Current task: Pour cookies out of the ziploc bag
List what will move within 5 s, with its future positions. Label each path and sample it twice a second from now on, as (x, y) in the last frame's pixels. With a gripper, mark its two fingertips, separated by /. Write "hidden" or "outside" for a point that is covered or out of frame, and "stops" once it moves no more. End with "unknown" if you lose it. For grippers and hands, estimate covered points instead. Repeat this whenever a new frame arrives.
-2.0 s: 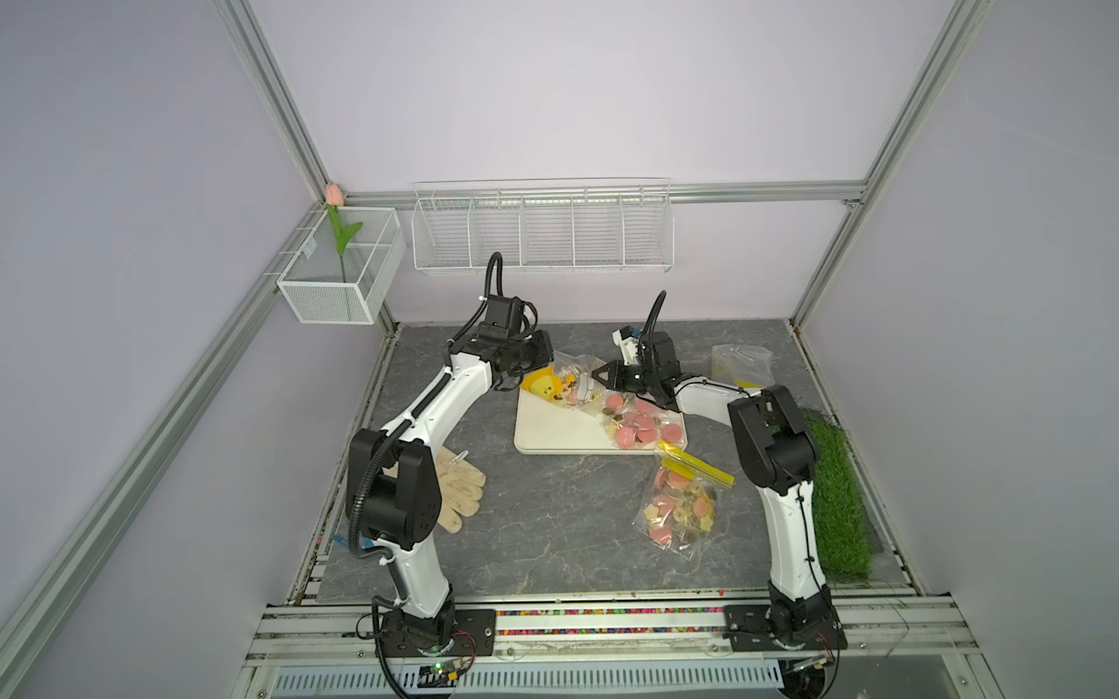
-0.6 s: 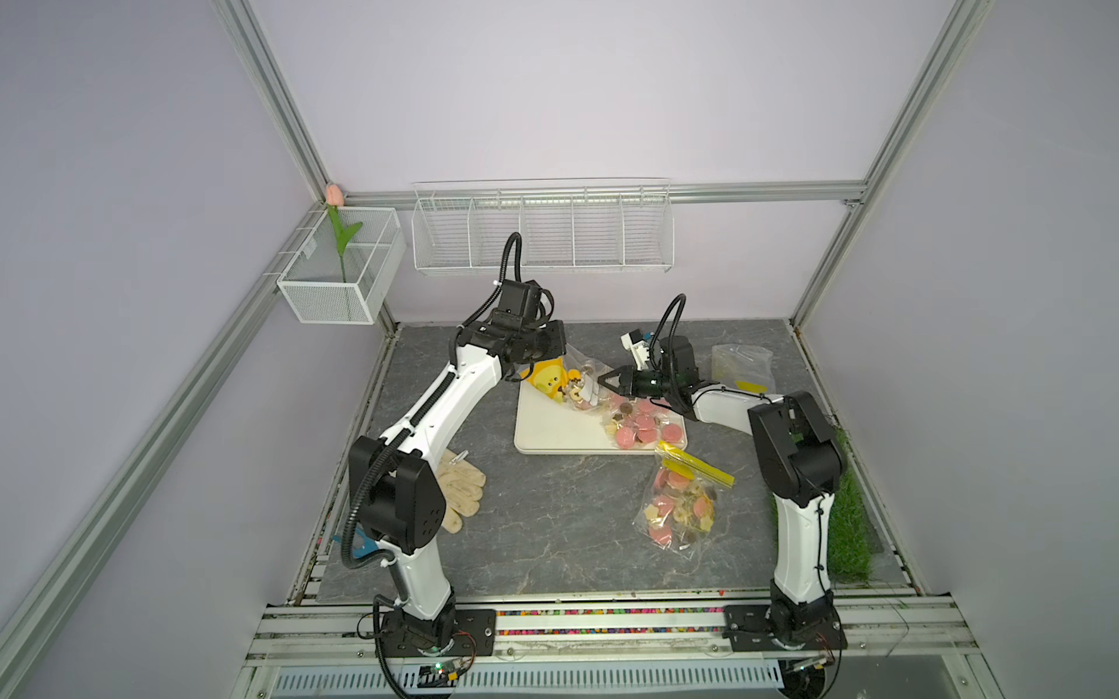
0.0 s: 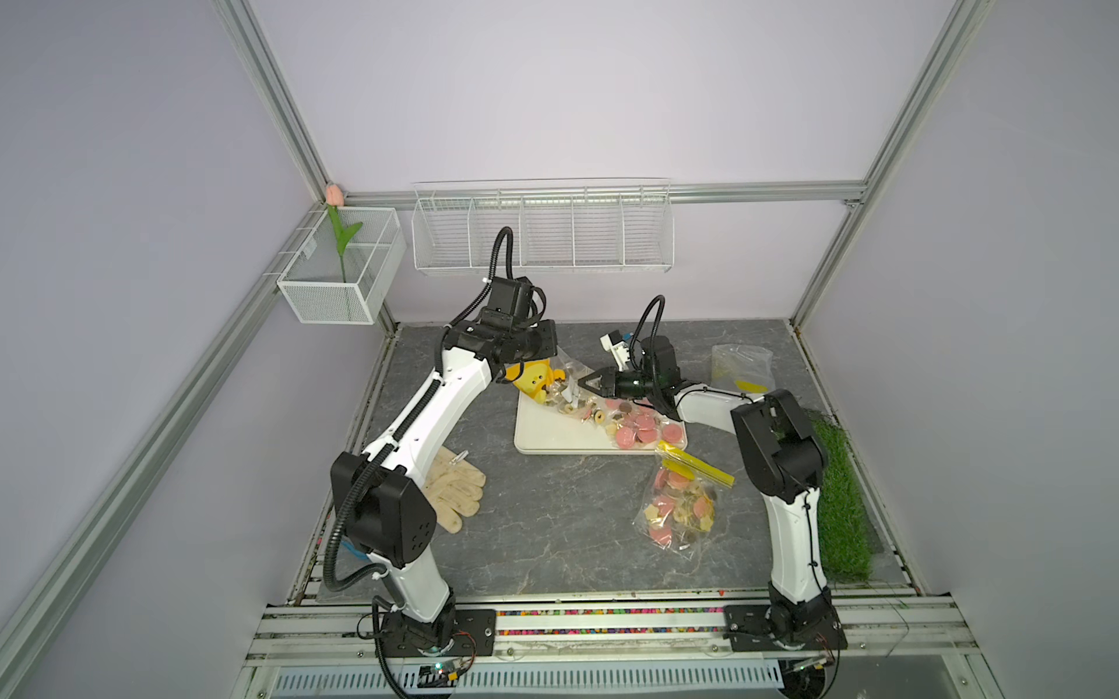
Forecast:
robot's left gripper: (550, 341)/(551, 341) (542, 356)/(544, 356) (555, 364)/(557, 364) (570, 366)/(571, 366) (554, 349)/(555, 349) (537, 349)/(539, 349) (544, 350)/(545, 350) (564, 356)/(565, 356) (559, 348)/(561, 348) (553, 348)/(554, 347) (565, 354)/(567, 354)
robot's right gripper: (578, 383)/(579, 383) (569, 393)/(570, 393) (586, 401)/(587, 401) (608, 397)/(609, 397) (588, 394)/(589, 394) (574, 382)/(575, 382) (588, 372)/(588, 373) (600, 382)/(601, 383) (601, 378)/(602, 379) (592, 385)/(593, 385) (605, 393)/(605, 393)

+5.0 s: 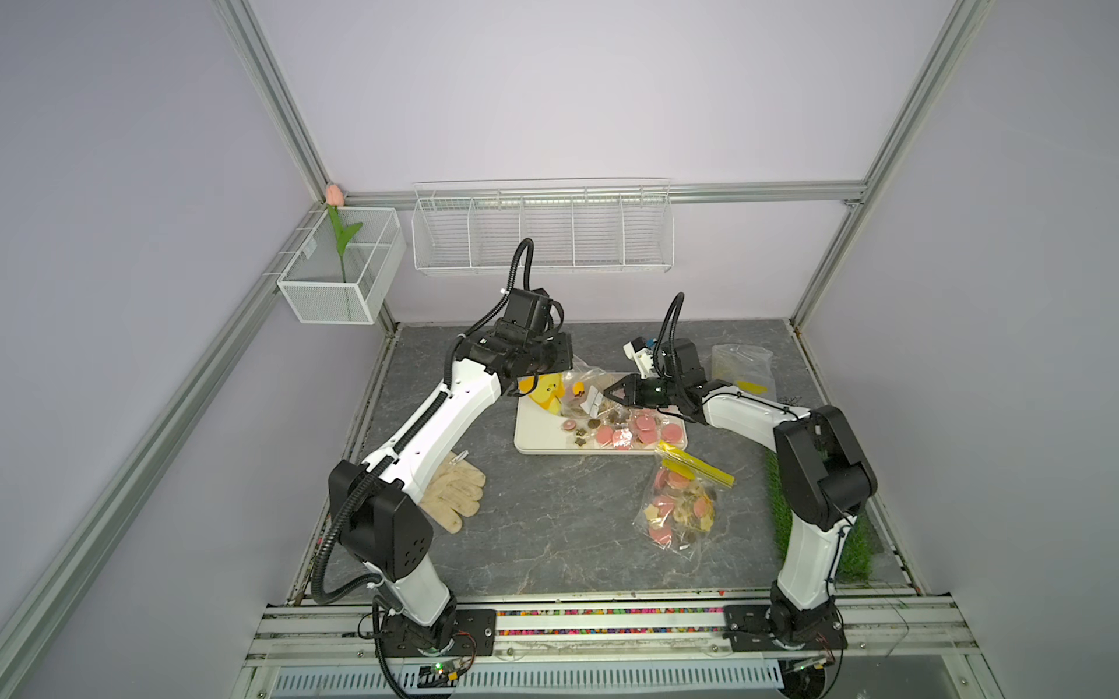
clear ziploc bag with yellow print and white label: (572, 390) (581, 388) (591, 385) (587, 389) (577, 391) (577, 400) (583, 415) (590, 430) (566, 451) (534, 474) (502, 497)
robot's left gripper: (565, 354)/(567, 354) (585, 347)/(587, 347) (598, 345)/(599, 344) (592, 341)/(593, 341) (582, 342)/(584, 342) (562, 351)/(566, 351) (521, 360)/(557, 357) (501, 382)/(550, 376) (483, 394)/(532, 387) (472, 403)/(521, 395) (476, 401)/(525, 393)
robot's right gripper: (605, 393)/(605, 393) (620, 390)/(621, 390) (632, 390)/(633, 390) (622, 393)/(622, 393) (608, 396)/(609, 396) (607, 396)/(608, 397) (603, 392)/(604, 393) (597, 414)/(598, 414) (591, 442)/(591, 443) (548, 469)/(548, 469) (513, 488)/(513, 489)

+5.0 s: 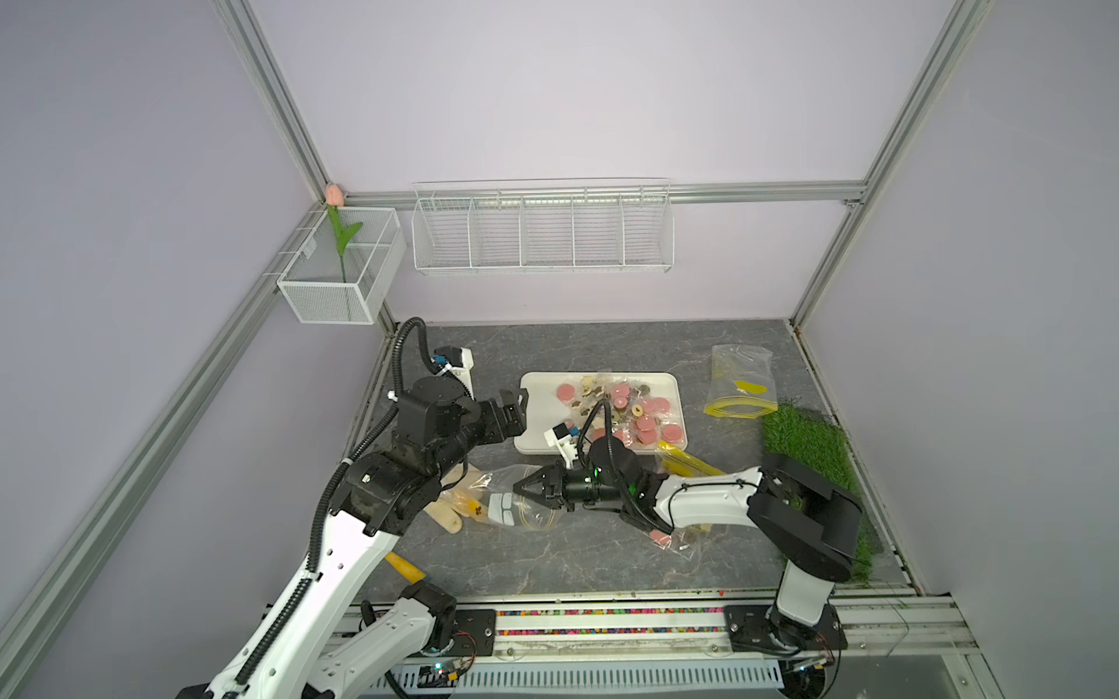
clear ziploc bag with yellow print and white label: (500, 498) (513, 501) (526, 505) stops
robot's left gripper: (476, 401)/(525, 393) (481, 399)/(529, 391) (481, 400)/(529, 392) (480, 401)/(528, 393) (482, 401)/(530, 393) (499, 407)/(544, 403) (521, 453)/(559, 448) (525, 491)/(560, 481) (520, 512)/(554, 498) (521, 519)/(554, 503) (513, 503)/(550, 487)
robot's right gripper: (513, 488)/(514, 489) (536, 499)/(537, 500) (556, 504)/(559, 504) (557, 500)/(570, 499) (567, 499)/(592, 492) (597, 480)/(629, 473) (638, 478)/(672, 474) (691, 469)/(725, 482) (714, 461)/(743, 481) stops

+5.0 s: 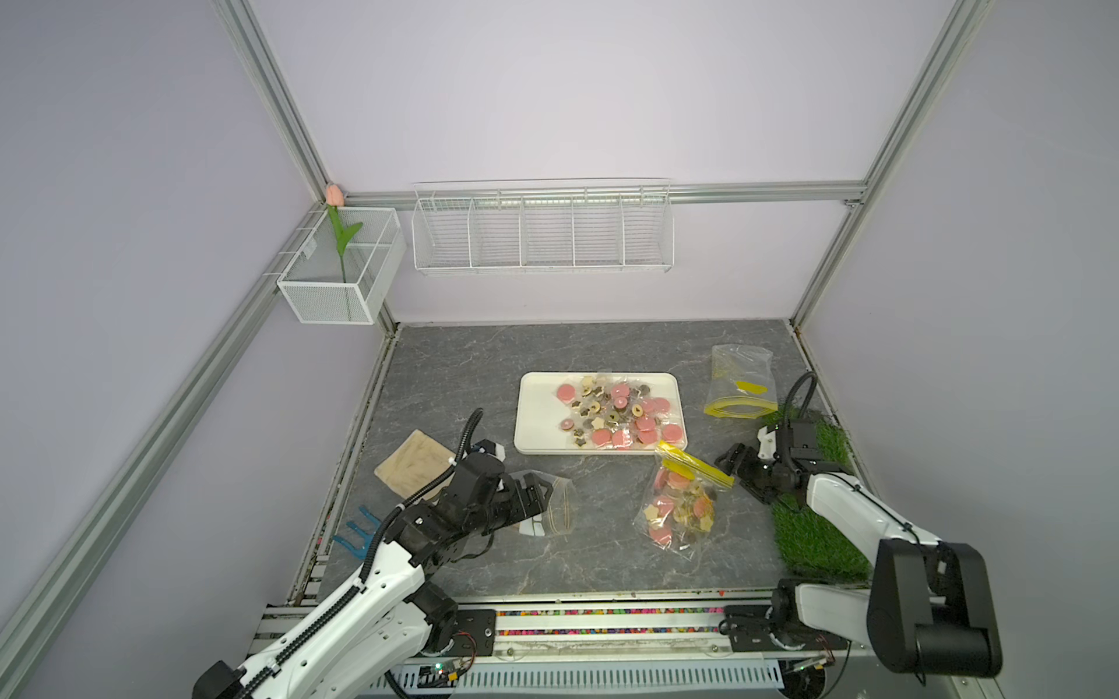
ziploc bag of cookies with yellow zipper: (682, 500) (682, 500) (677, 502) (675, 500) (673, 500) (672, 500) (670, 500) (672, 492) (675, 479) (666, 470) (651, 469)
robot's left gripper: (513, 504)/(550, 488) (510, 490)/(549, 476) (512, 484)/(552, 473) (514, 481)/(554, 470) (512, 480)/(553, 470) (511, 480)/(552, 469) (511, 479)/(552, 469) (518, 474)/(556, 462) (552, 451)/(578, 430) (585, 441)/(605, 416) (610, 436)/(628, 413)
robot's right gripper: (716, 462)/(741, 481) (711, 460)/(733, 479) (709, 467)/(726, 481) (706, 476)/(721, 488) (700, 469)/(717, 479) (698, 474)/(717, 482) (705, 476)/(710, 478) (706, 465)/(707, 465) (709, 443)/(710, 444) (686, 443)/(687, 443) (666, 429)/(667, 429)

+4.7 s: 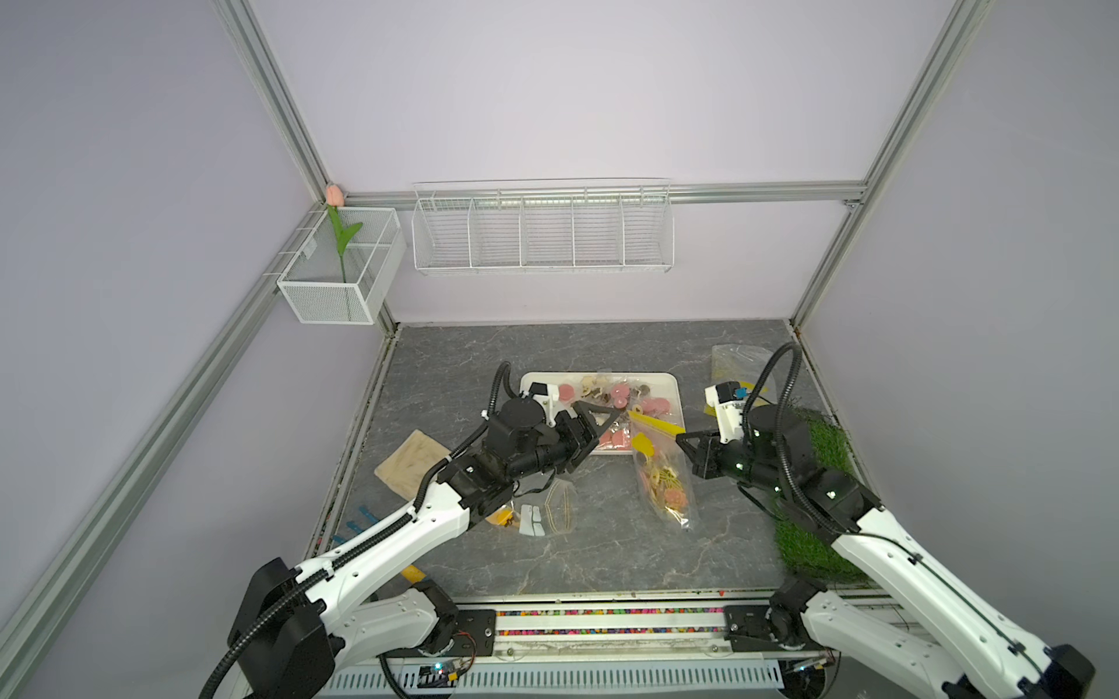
ziploc bag of cookies with yellow zipper: (661, 468) (645, 470) (639, 476) stops
robot's left gripper: (598, 439)/(617, 414) (617, 439)/(634, 416) (623, 451)/(638, 430) (630, 454)/(640, 439) (635, 448)/(636, 447) (637, 451)/(638, 451) (636, 474)/(637, 474) (637, 474)/(638, 474) (637, 475)/(638, 475) (635, 478)/(637, 478) (618, 469)/(638, 473)
robot's right gripper: (677, 437)/(678, 437) (653, 437)/(655, 436) (642, 452)/(644, 452) (645, 458)/(647, 457) (644, 460)/(649, 458) (654, 460)/(683, 455) (640, 452)/(664, 453) (632, 440)/(648, 443) (632, 441)/(641, 443) (637, 445)/(639, 446) (641, 450)/(643, 450)

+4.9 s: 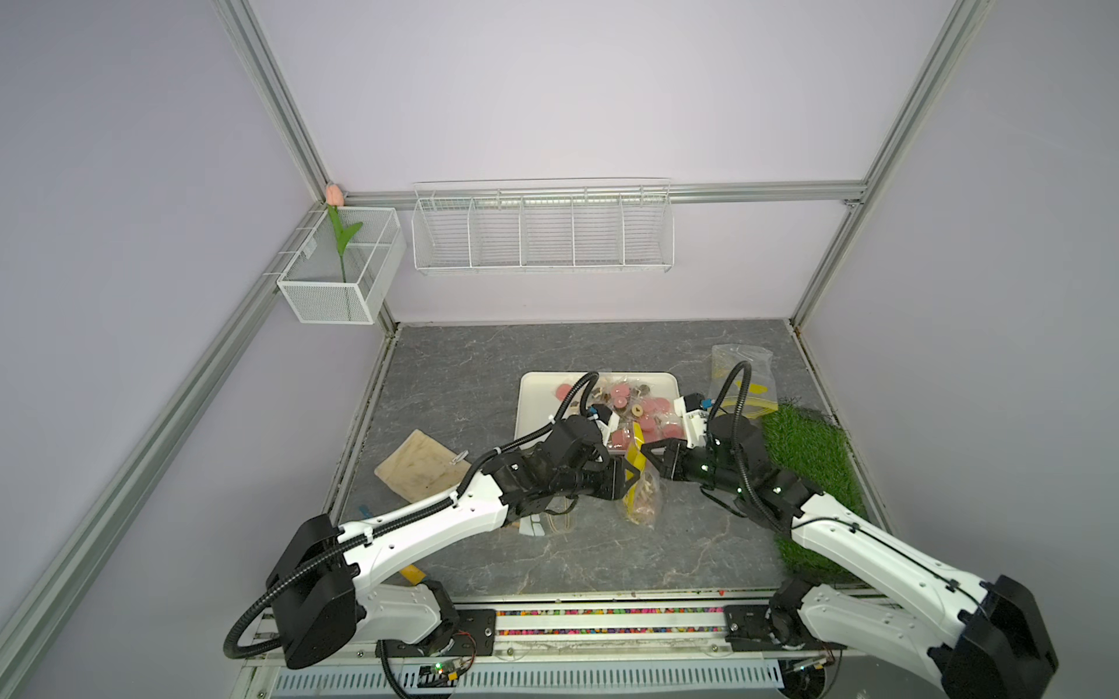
robot's left gripper: (622, 472)/(639, 475) (612, 462)/(627, 463) (625, 473)/(641, 473) (633, 476)/(646, 475) (633, 474)/(647, 473) (634, 475)/(646, 474) (633, 481)/(644, 479) (633, 479)/(646, 478) (624, 466)/(635, 463) (632, 444)/(636, 443) (635, 443)/(637, 442)

